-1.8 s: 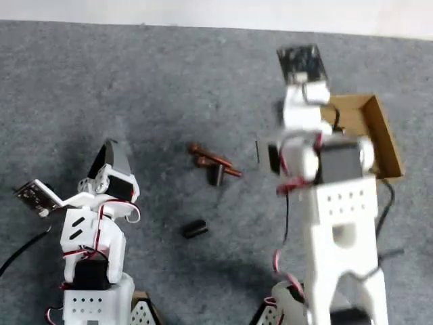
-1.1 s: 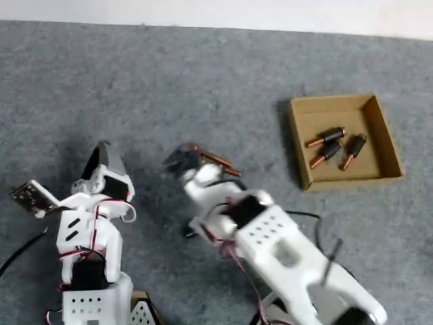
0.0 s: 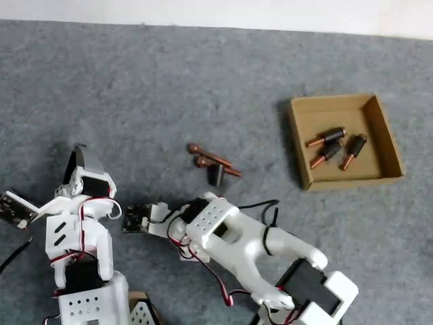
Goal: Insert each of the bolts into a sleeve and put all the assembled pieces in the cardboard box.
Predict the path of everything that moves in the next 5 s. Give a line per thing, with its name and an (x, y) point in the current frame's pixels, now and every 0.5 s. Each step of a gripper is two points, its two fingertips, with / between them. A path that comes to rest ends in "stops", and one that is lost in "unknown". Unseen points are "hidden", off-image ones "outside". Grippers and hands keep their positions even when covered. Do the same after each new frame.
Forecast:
black sleeve: hidden hidden hidden hidden hidden (273, 174) (283, 176) stops
left gripper: (76, 146)/(83, 146) (77, 146)/(83, 146) (77, 146)/(83, 146) (77, 146)/(83, 146) (78, 145)/(84, 145) (88, 145)/(94, 145) (123, 151)/(129, 152) (164, 163)/(170, 164) (174, 160)/(183, 159) (184, 158)/(195, 154) (191, 156)/(205, 150)
right gripper: (194, 238)/(198, 219) (195, 234)/(200, 217) (196, 229)/(202, 215) (202, 221)/(210, 210) (230, 198)/(242, 191) (265, 176)/(279, 171) (275, 177)/(291, 173) stops

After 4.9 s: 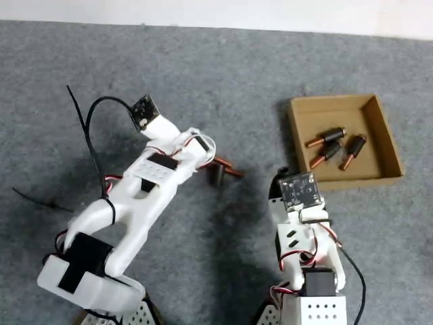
black sleeve: (285, 176) (285, 176) (285, 176) (285, 176) (285, 176) (285, 176) (280, 176) (263, 177) (244, 176) (233, 180) (224, 184)
black sleeve: (216, 175) (216, 175) (216, 175) (216, 175) (206, 197) (203, 206) stops
copper bolt: (209, 155) (209, 155) (209, 155) (209, 155) (205, 165) (204, 166) (207, 169) (210, 164) (206, 159) (203, 158) (201, 159)
copper bolt: (219, 167) (219, 167) (219, 167) (219, 167) (207, 181) (206, 183) (205, 192) stops
left gripper: (191, 156)/(205, 150) (191, 159)/(206, 150) (191, 162)/(206, 150) (191, 164)/(208, 150) (195, 162)/(204, 155) (195, 162)/(204, 156) (199, 160)/(208, 157) (202, 153)/(212, 151) (196, 148)/(208, 147) (190, 149)/(203, 147) (187, 150)/(200, 147)
right gripper: (277, 177)/(292, 174) (277, 177)/(292, 174) (277, 177)/(292, 174) (277, 177)/(292, 174) (277, 177)/(292, 174) (277, 177)/(292, 174) (272, 177)/(287, 174) (255, 178)/(270, 172) (236, 176)/(250, 169) (225, 181)/(238, 171) (216, 186)/(229, 175)

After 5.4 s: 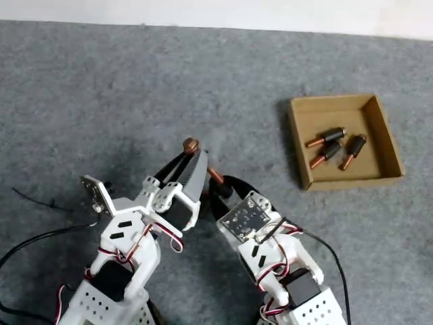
black sleeve: (221, 188) (221, 188) (221, 188) (224, 187) (228, 185) (242, 180) (275, 173) (293, 172) hidden hidden hidden
copper bolt: (205, 161) (203, 166) (206, 171) (217, 178) (228, 184) (246, 184) (278, 178) (294, 177) hidden hidden hidden
left gripper: (190, 152)/(204, 150) (189, 156)/(202, 154) (191, 161)/(204, 158) (181, 156)/(195, 152) (170, 150)/(185, 145) (162, 147)/(171, 146) (147, 149)/(153, 150) (132, 150)/(136, 152) (126, 150)/(130, 152) (128, 150)/(132, 152) (131, 150)/(135, 151)
right gripper: (212, 188)/(225, 177) (212, 188)/(225, 177) (212, 189)/(225, 178) (215, 187)/(229, 176) (219, 185)/(233, 174) (233, 180)/(247, 170) (266, 170)/(283, 166) (283, 169)/(301, 166) (297, 169)/(313, 171) (316, 167)/(328, 175) (325, 165)/(339, 179)

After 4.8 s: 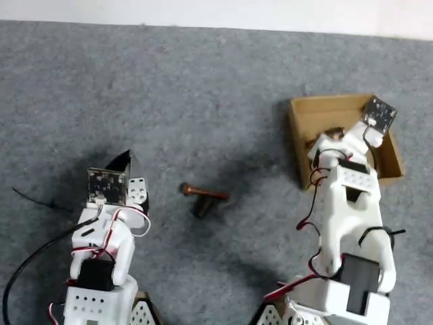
black sleeve: (203, 206) (203, 206) (203, 206) (203, 206) hidden hidden hidden hidden hidden hidden (253, 181)
copper bolt: (205, 192) (205, 192) (205, 192) (205, 192) hidden hidden hidden (221, 191) (222, 188) (232, 184) (246, 174)
left gripper: (129, 150)/(133, 152) (132, 150)/(136, 151) (126, 150)/(130, 151) (117, 149)/(121, 151) stops
right gripper: (327, 167)/(338, 178) (320, 165)/(338, 178) (271, 183)/(292, 184) (202, 211)/(225, 196) (196, 213)/(218, 196) (197, 214)/(216, 197) (206, 209)/(220, 195) (215, 202)/(228, 191) (219, 196)/(233, 186) (230, 192)/(244, 184) (242, 181)/(258, 176)

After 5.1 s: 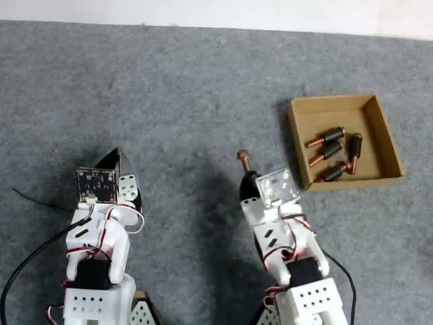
black sleeve: (253, 181) (256, 163) (256, 163) hidden (246, 227) (246, 227) (246, 227) hidden hidden hidden hidden
copper bolt: (249, 171) (252, 148) (252, 148) (249, 176) (248, 188) stops
right gripper: (244, 179)/(260, 174) (246, 155)/(263, 152) (246, 155)/(263, 152) (247, 166)/(265, 159) (246, 172)/(265, 163) (246, 181)/(265, 172) (243, 207)/(265, 197) (241, 225)/(262, 215) (239, 232)/(260, 221) (243, 227)/(261, 218) (248, 220)/(263, 213)

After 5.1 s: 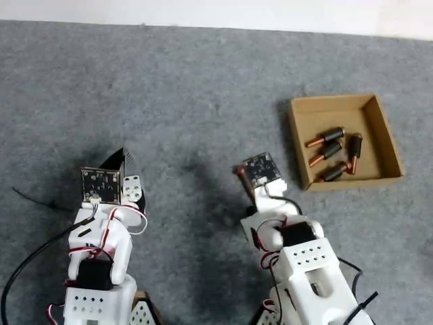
black sleeve: hidden hidden hidden hidden (280, 195) (307, 190) (309, 190) (307, 190) (307, 190) (291, 179) (276, 169)
copper bolt: (248, 188) (248, 188) (248, 188) (248, 188) (248, 188) (248, 188) (248, 188) (248, 188) (241, 189) (225, 174) (208, 158)
left gripper: (122, 148)/(127, 149) (122, 148)/(127, 149) (136, 156)/(141, 156) (159, 169)/(166, 169) (191, 179)/(202, 177) (234, 181)/(253, 180) (234, 185)/(253, 180) (235, 185)/(254, 180) (235, 184)/(246, 182) (218, 168)/(229, 166) (201, 153)/(212, 151)
right gripper: (249, 219)/(264, 212) (250, 221)/(264, 215) (254, 216)/(268, 210) (259, 205)/(274, 199) (273, 196)/(288, 192) (299, 190)/(316, 190) (300, 190)/(317, 190) (299, 191)/(316, 190) (299, 191)/(316, 190) (283, 180)/(300, 179) (267, 170)/(284, 167)

